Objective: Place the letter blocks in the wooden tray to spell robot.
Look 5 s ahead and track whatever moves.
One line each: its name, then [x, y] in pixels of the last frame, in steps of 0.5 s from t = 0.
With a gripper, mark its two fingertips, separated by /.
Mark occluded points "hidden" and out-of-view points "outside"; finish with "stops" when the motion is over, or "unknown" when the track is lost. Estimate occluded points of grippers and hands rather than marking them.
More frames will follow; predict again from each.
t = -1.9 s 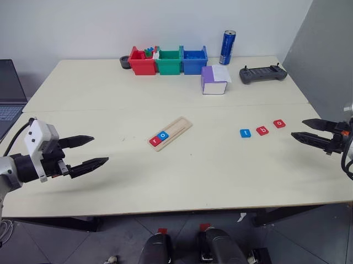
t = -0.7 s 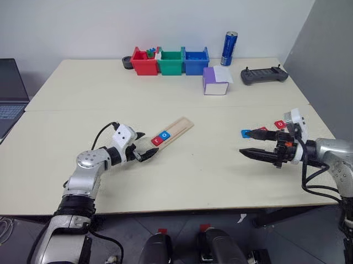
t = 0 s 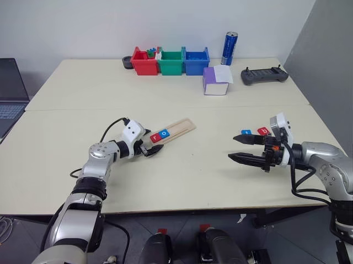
wooden tray: [172, 132] [172, 131] [173, 131] [184, 144] [194, 157] [216, 169] [220, 169] stops
red letter r block: [156, 138] [156, 137] [157, 137] [166, 147] [175, 157] [193, 167] [198, 167] stops
blue letter o block: [164, 134] [164, 133] [165, 133] [175, 145] [185, 156] [204, 167] [209, 167] stops
left gripper: [151, 131]/[164, 145] [156, 130]/[167, 145] [158, 130]/[169, 144] [169, 139]/[176, 156] [179, 149]/[183, 168] [199, 159]/[200, 179] [204, 160]/[206, 179] [201, 159]/[202, 182] [187, 152]/[189, 176] [160, 151]/[164, 175] [151, 151]/[156, 175]
right gripper: [233, 138]/[228, 155] [232, 138]/[227, 155] [233, 137]/[227, 154] [242, 143]/[237, 162] [250, 150]/[246, 170] [256, 162]/[253, 184] [257, 163]/[253, 185] [256, 163]/[252, 184] [265, 156]/[259, 176] [271, 147]/[263, 165] [269, 142]/[261, 160]

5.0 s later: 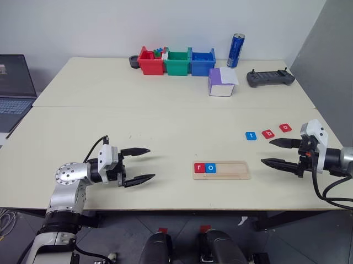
red letter b block: [268, 134] [268, 134] [268, 134] [268, 134] [267, 134] [267, 133] [266, 133] [268, 148] [270, 163] [270, 164] [271, 165]
left gripper: [151, 151]/[156, 175] [156, 147]/[160, 173] [158, 146]/[161, 172] [160, 145]/[162, 171] [158, 150]/[160, 175] [155, 152]/[158, 177] [155, 152]/[157, 178] [152, 152]/[154, 177] [150, 150]/[152, 174] [153, 149]/[154, 175] [154, 151]/[155, 177]
right gripper: [269, 142]/[261, 160] [265, 145]/[258, 164] [269, 138]/[258, 153] [273, 130]/[258, 142] [285, 123]/[266, 134] [283, 124]/[263, 134] [277, 128]/[262, 135] [276, 147]/[264, 151] [278, 161]/[264, 165] [274, 153]/[266, 168] [270, 155]/[269, 173]

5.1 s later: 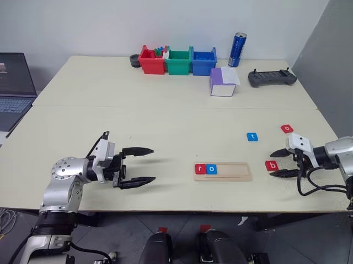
red letter b block: [271, 166] [246, 168] [227, 164] [223, 166] stops
left gripper: [154, 151]/[156, 178] [151, 152]/[153, 179] [150, 152]/[151, 179] [151, 153]/[153, 179] [151, 153]/[153, 179] [149, 155]/[151, 181] [149, 155]/[151, 181] [149, 155]/[151, 182] [148, 155]/[150, 182] stops
right gripper: [270, 156]/[269, 174] [244, 161]/[245, 176] [224, 159]/[226, 170] [221, 161]/[222, 172] [219, 160]/[221, 173] [218, 155]/[222, 177] [224, 163]/[228, 178] [221, 174]/[220, 176] [223, 168]/[223, 170] [233, 155]/[232, 157] [271, 113]/[259, 128]

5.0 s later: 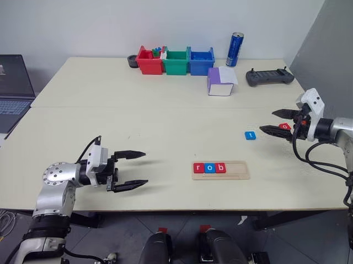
red letter o block: [285, 128] [284, 127] [281, 125] [279, 125] [273, 124] [266, 121] [264, 121] [262, 120] [261, 118] [261, 125] [275, 154]
blue letter t block: [250, 135] [250, 135] [247, 135] [246, 134] [246, 134] [246, 134] [244, 134] [243, 134] [244, 134] [244, 134] [247, 135]
left gripper: [146, 154]/[148, 180] [148, 153]/[150, 180] [147, 152]/[149, 178] [143, 152]/[146, 179] [139, 154]/[143, 181] [138, 153]/[142, 181] [141, 152]/[144, 180] [138, 155]/[141, 182] [136, 154]/[140, 182] [137, 153]/[142, 180] [143, 149]/[146, 176]
right gripper: [271, 113]/[259, 128] [303, 114]/[284, 119] [295, 117]/[276, 127] [287, 121]/[268, 131] [280, 123]/[264, 130] [274, 124]/[262, 129] [272, 122]/[259, 127] [268, 120]/[251, 121] [267, 120]/[254, 121] [268, 126]/[256, 129] [282, 154]/[268, 158]

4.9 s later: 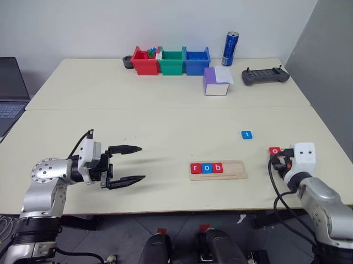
red letter o block: [275, 152] [272, 161] [274, 162] [272, 161] [261, 164] [236, 167] [229, 166] stops
left gripper: [142, 149]/[146, 176] [148, 148]/[150, 175] [148, 151]/[150, 178] [143, 156]/[146, 183] [145, 156]/[148, 183] [151, 153]/[153, 180] [149, 154]/[151, 181] [148, 153]/[151, 180] [147, 152]/[151, 179] [147, 152]/[150, 179] [149, 147]/[152, 173]
right gripper: [282, 153]/[271, 157] [281, 157]/[258, 164] [273, 154]/[269, 173] [271, 155]/[270, 171] [260, 159]/[261, 170] [235, 161]/[237, 172] [228, 160]/[229, 172] [227, 160]/[229, 172] [228, 147]/[233, 168] [259, 117]/[244, 130] [257, 124]/[240, 130]

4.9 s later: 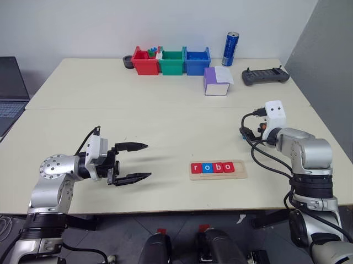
blue letter t block: [247, 135] [247, 135] [261, 149] [272, 162] [273, 162] [274, 163] [268, 163] [256, 165] [243, 166] [242, 166] [239, 167]
left gripper: [148, 146]/[152, 173] [150, 147]/[153, 174] [154, 147]/[156, 174] [158, 146]/[159, 173] [158, 149]/[160, 176] [158, 151]/[160, 179] [158, 152]/[160, 180] [158, 152]/[160, 180] [157, 151]/[159, 179] [157, 151]/[159, 179] [156, 154]/[159, 182]
right gripper: [258, 122]/[240, 129] [254, 131]/[240, 134] [268, 146]/[254, 148] [280, 158]/[262, 159] [277, 157]/[267, 165] [274, 156]/[272, 171] [268, 158]/[269, 171] [255, 159]/[257, 171] [242, 160]/[245, 172] [242, 160]/[244, 172] [239, 161]/[241, 173]

